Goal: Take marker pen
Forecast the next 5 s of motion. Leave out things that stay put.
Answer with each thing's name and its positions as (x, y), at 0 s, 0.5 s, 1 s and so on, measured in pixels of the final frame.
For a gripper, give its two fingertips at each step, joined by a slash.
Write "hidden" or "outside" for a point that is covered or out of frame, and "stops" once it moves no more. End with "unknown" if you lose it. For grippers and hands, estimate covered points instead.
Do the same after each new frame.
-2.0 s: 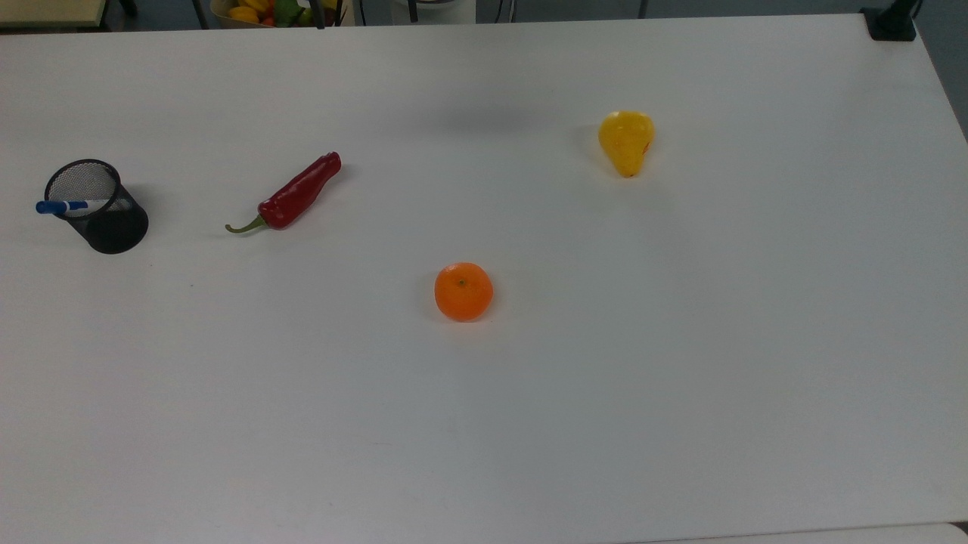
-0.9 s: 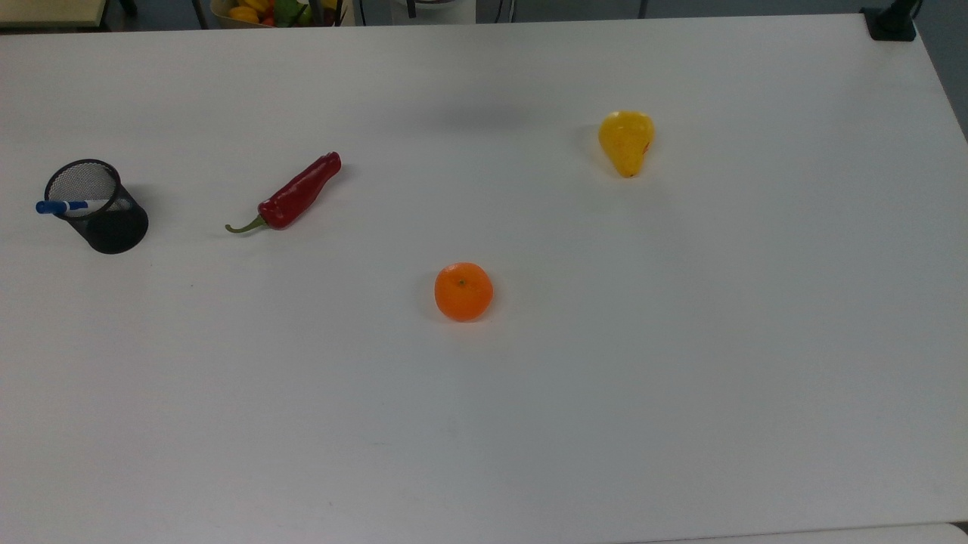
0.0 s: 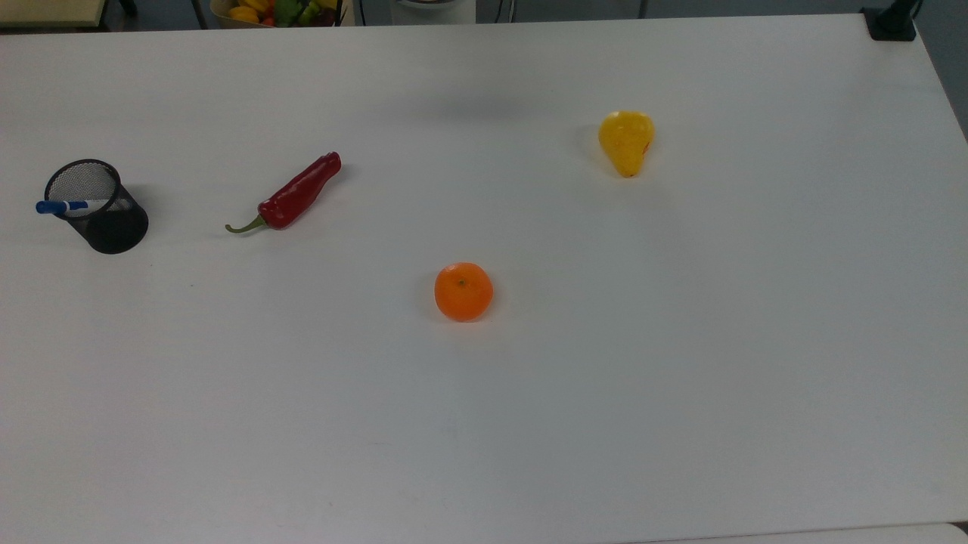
blue and white marker pen: (86, 206) (86, 206) (86, 206) (86, 206) (86, 206) (86, 206) (86, 206) (82, 205) (73, 203) (27, 170) (56, 81)
black mesh pen holder: (97, 206) (97, 206) (97, 206) (97, 206) (97, 206) (97, 206) (97, 206) (91, 205) (80, 203) stops
gripper: (310, 7)/(394, 2) (253, 32)/(338, 35) (112, 43)/(194, 61) (50, 101)/(108, 123) (28, 150)/(75, 171) (29, 183)/(63, 200) (33, 205)/(64, 220) (30, 209)/(59, 224) (40, 218)/(51, 223) (1, 190)/(13, 196) outside/(9, 79)

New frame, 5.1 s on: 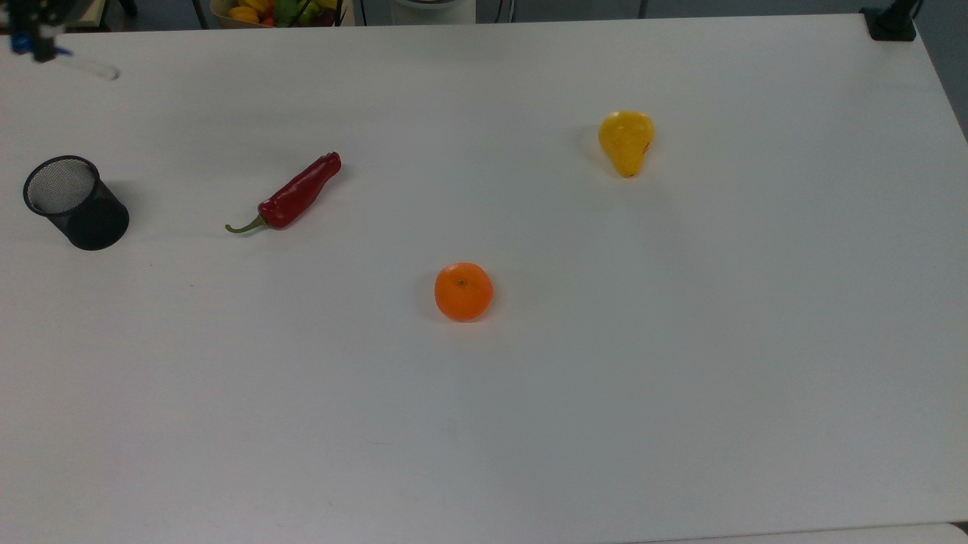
blue and white marker pen: (67, 59) (253, 26) (407, 52) (460, 118) (455, 173) (453, 194) (453, 204) stops
gripper: (30, 53)/(45, 58) (236, 19)/(251, 20) (423, 79)/(437, 77) (470, 162)/(482, 161) (454, 226)/(466, 226) (451, 246)/(462, 246) (449, 254)/(464, 254) (428, 251)/(485, 251) (398, 209)/(467, 213) (338, 42)/(415, 54) (338, 4)/(417, 8)

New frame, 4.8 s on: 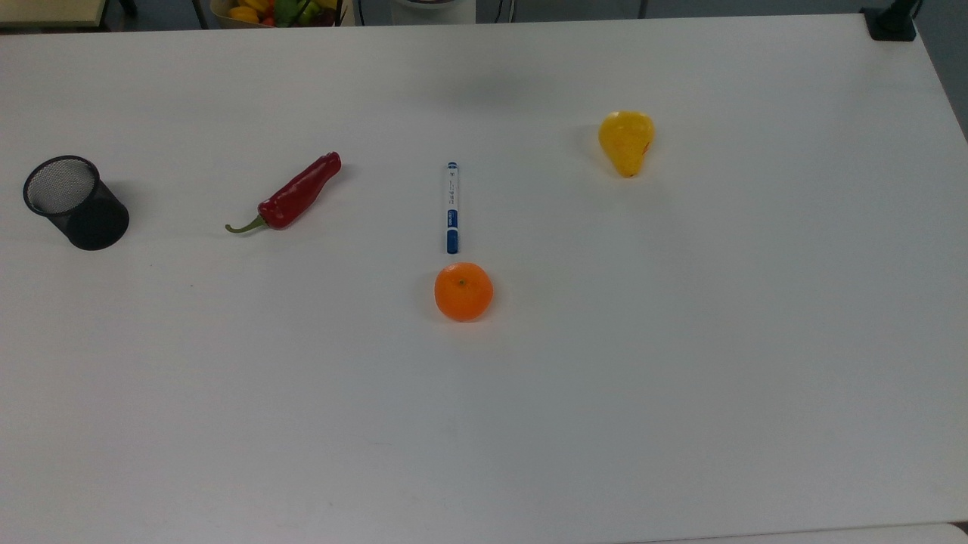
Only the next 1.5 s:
gripper: outside/(412, 4) (329, 32)/(409, 31) (308, 41)/(390, 41) (305, 33)/(388, 37)

